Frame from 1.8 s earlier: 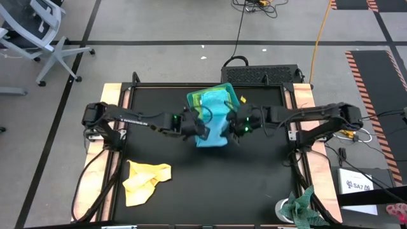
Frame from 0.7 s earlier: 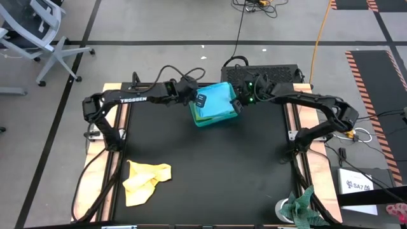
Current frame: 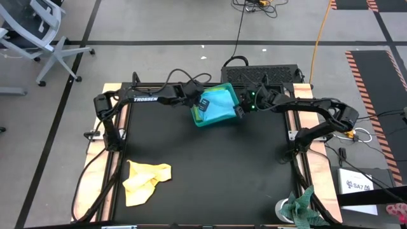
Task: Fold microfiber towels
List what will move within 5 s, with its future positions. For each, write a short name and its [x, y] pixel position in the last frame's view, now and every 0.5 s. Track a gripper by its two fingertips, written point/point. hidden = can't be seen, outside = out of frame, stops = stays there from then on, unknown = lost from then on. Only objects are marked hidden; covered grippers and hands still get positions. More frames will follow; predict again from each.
robot's left gripper: [198, 98]/[199, 99] [194, 94]/[195, 94] [195, 94]/[197, 95] [196, 97]/[198, 99] [192, 96]/[194, 98] [185, 83]/[188, 84] [174, 105]/[177, 106] [153, 151]/[156, 153] [142, 186]/[145, 187] [139, 190]/[142, 191] [137, 183]/[140, 184]
robot's right gripper: [233, 107]/[233, 107] [233, 105]/[235, 103] [226, 101]/[228, 99] [221, 104]/[223, 102] [222, 106]/[224, 104] [222, 106]/[224, 104] [221, 106]/[222, 104] [229, 118]/[229, 115] [229, 123]/[229, 120] stops

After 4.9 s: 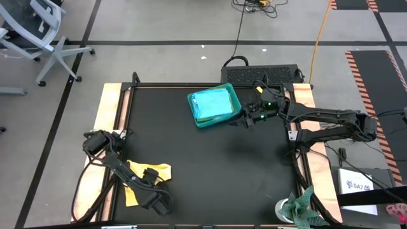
yellow microfiber towel: [144, 181] [144, 181] [144, 181] [144, 181] [144, 181] [144, 181] [144, 181] [146, 180] [150, 178] [159, 156] [171, 161]
robot's left gripper: [137, 185]/[140, 186] [138, 183]/[141, 184] [139, 183]/[142, 185] [137, 184]/[140, 186] [138, 184]/[140, 185] [141, 182]/[143, 184] [137, 180]/[140, 181] [138, 181]/[138, 181] [148, 167]/[148, 167] [161, 149]/[161, 149] [166, 160]/[166, 160]
robot's right gripper: [229, 123]/[229, 120] [229, 123]/[229, 120] [229, 123]/[229, 120] [229, 123]/[229, 120] [229, 123]/[229, 120] [229, 123]/[229, 120] [229, 123]/[229, 120] [229, 123]/[229, 120] [229, 126]/[229, 124] [224, 137]/[224, 137] [209, 148]/[209, 145]

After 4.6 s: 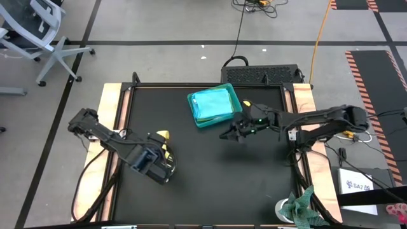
yellow microfiber towel: [162, 151] [173, 164] [180, 160] [184, 158] [185, 158] [186, 158] [191, 153] [206, 140] [215, 128] stops
robot's left gripper: [162, 149]/[162, 149] [167, 160]/[167, 160] [179, 149]/[179, 149] [184, 150]/[184, 150] [184, 151]/[184, 151] [186, 152]/[186, 152] [186, 150]/[186, 150] [188, 142]/[188, 142] [191, 125]/[191, 125] [194, 110]/[194, 110] [191, 115]/[191, 115]
robot's right gripper: [220, 138]/[220, 137] [208, 150]/[207, 147] [195, 150]/[194, 145] [197, 142]/[197, 137] [197, 140]/[198, 135] [196, 138]/[197, 133] [198, 140]/[198, 140] [225, 121]/[225, 121] [233, 113]/[233, 113] [239, 105]/[239, 105] [240, 114]/[240, 114]

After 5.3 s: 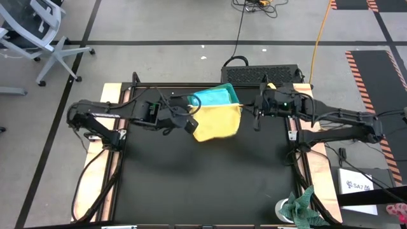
yellow microfiber towel: [216, 121] [216, 118] [224, 132] [220, 144] [215, 134] [216, 118] [223, 137] [225, 158] [229, 164] stops
robot's left gripper: [190, 109]/[190, 109] [190, 109]/[190, 109] [197, 134]/[197, 134] [194, 135]/[194, 135] [190, 116]/[190, 116] [191, 111]/[191, 111] [198, 147]/[198, 147] [205, 183]/[205, 184] [201, 193]/[202, 195] [207, 178]/[209, 180] [211, 156]/[213, 157]
robot's right gripper: [242, 104]/[242, 104] [243, 107]/[243, 107] [247, 132]/[247, 132] [244, 142]/[244, 142] [243, 117]/[243, 117] [244, 110]/[244, 110] [249, 139]/[249, 139] [252, 172]/[252, 172] [257, 179]/[256, 178] [247, 172]/[246, 169] [235, 149]/[235, 149]

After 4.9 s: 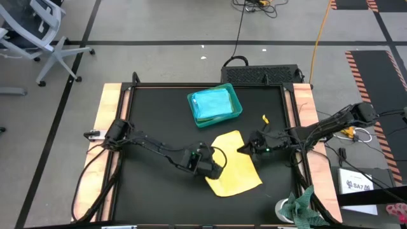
yellow microfiber towel: [230, 165] [230, 165] [230, 165] [230, 165] [230, 165] [230, 165] [230, 165] [227, 165] [224, 166] [221, 166] [221, 166]
robot's left gripper: [211, 160]/[213, 162] [202, 144]/[204, 146] [200, 141]/[202, 142] [201, 133]/[203, 135] [194, 136]/[196, 137] [201, 146]/[203, 148] [204, 153]/[206, 155] [199, 153]/[201, 155] [186, 155]/[187, 156] [174, 163]/[175, 165] [203, 163]/[205, 164]
robot's right gripper: [237, 151]/[237, 151] [233, 148]/[233, 148] [232, 143]/[232, 143] [233, 143]/[233, 143] [236, 144]/[236, 144] stops

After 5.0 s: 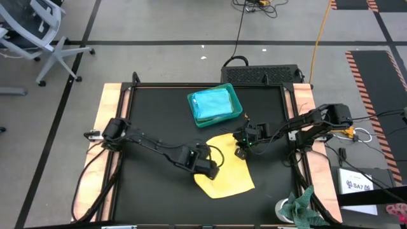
yellow microfiber towel: [221, 166] [221, 166] [221, 166] [222, 169] [224, 172] [226, 176] [229, 175] [231, 174] [231, 174] [228, 173] [217, 170]
robot's left gripper: [203, 163]/[205, 164] [207, 176]/[207, 176] [183, 199]/[183, 199] [192, 176]/[193, 176] [192, 162]/[193, 162] [194, 154]/[195, 154] [198, 149]/[199, 150] [212, 155]/[212, 156] [211, 161]/[211, 162] [206, 164]/[206, 165] [193, 159]/[193, 159]
robot's right gripper: [236, 145]/[236, 145] [236, 145]/[236, 145] [236, 145]/[236, 145] [228, 144]/[228, 144] [246, 150]/[246, 150] [258, 162]/[258, 162] [247, 158]/[247, 158] [243, 159]/[243, 159] [239, 155]/[239, 155] stops

